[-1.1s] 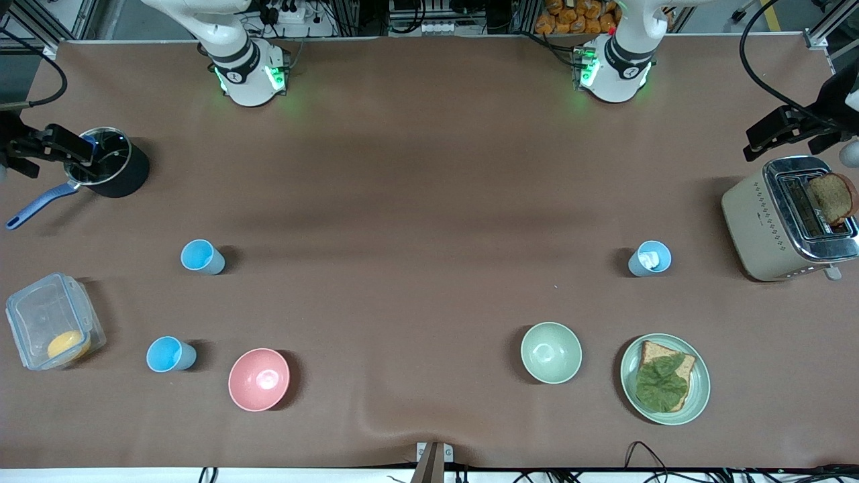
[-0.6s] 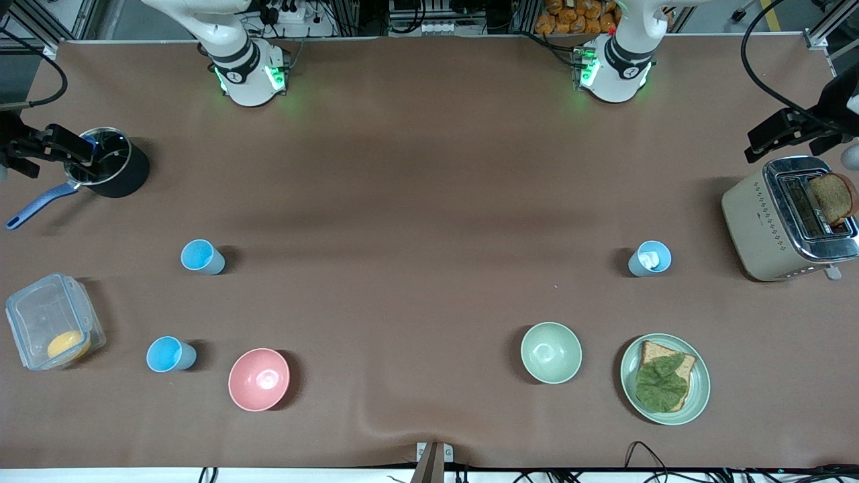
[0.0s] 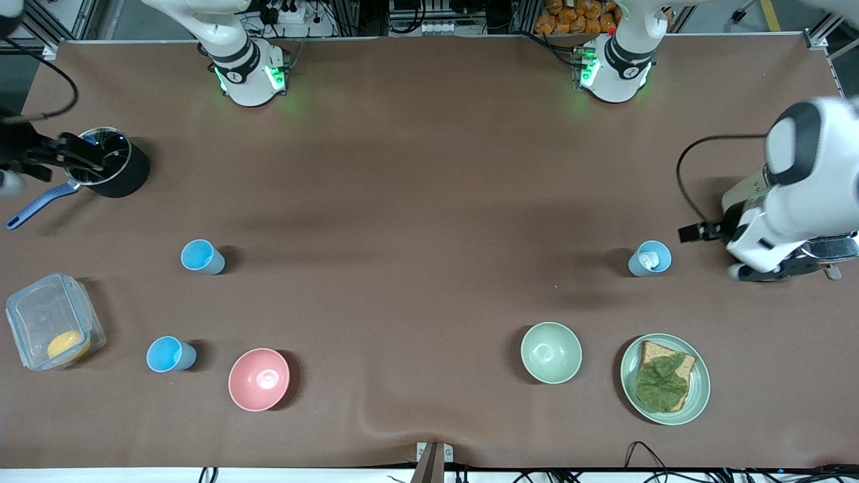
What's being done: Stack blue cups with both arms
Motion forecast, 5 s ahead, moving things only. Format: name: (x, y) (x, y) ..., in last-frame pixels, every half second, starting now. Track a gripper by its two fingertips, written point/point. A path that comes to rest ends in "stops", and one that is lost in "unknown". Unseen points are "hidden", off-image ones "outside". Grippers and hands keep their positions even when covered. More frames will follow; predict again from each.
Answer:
blue cup with white contents: (650, 259) (650, 259) (650, 259) (607, 253) (537, 241) (474, 228) (411, 215) stops
empty blue cup: (203, 256) (203, 256) (203, 256) (203, 256) (203, 256) (203, 256) (203, 256) (202, 254) (201, 251) (254, 243) (340, 216)
robot's left gripper: (684, 238)/(727, 232) (663, 255)/(699, 249) (655, 260)/(676, 257) (632, 258)/(633, 258) (509, 226)/(510, 226) (425, 203)/(426, 203) (418, 211)/(423, 209) (414, 223)/(442, 208) (508, 226)/(549, 209) (642, 215)/(695, 208) (695, 188)/(752, 182)
robot's right gripper: (53, 177)/(107, 174) (112, 188)/(159, 182) (92, 189)/(136, 188) (120, 233)/(158, 229) (143, 241)/(179, 237) (154, 251)/(189, 248) (166, 253)/(199, 250) (184, 253)/(198, 252) (189, 253)/(191, 253) (237, 244)/(238, 245) (340, 215)/(342, 215)

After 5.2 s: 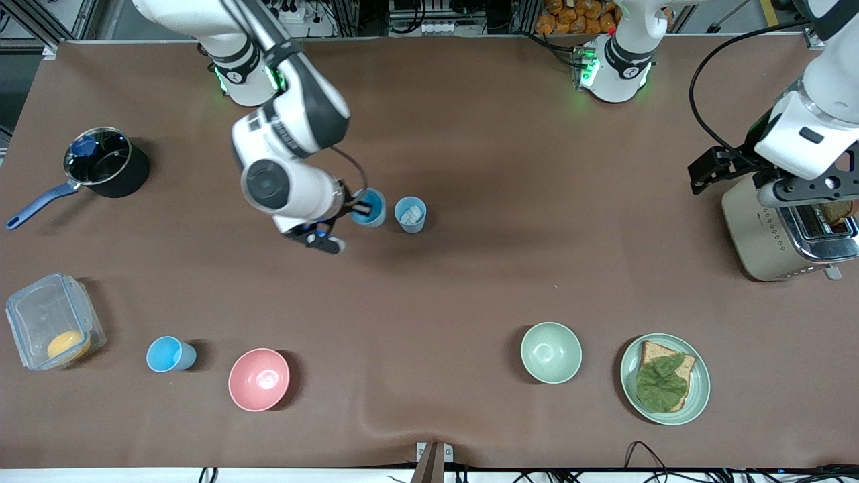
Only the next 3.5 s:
empty blue cup: (368, 207) (405, 198) (412, 205) stops
robot's right gripper: (356, 205)/(358, 205) (392, 193)/(394, 194) (400, 198)/(402, 199) (391, 199)/(407, 205) (286, 211)/(326, 218) (138, 226)/(184, 227) (84, 180)/(135, 181) (76, 174)/(129, 175)

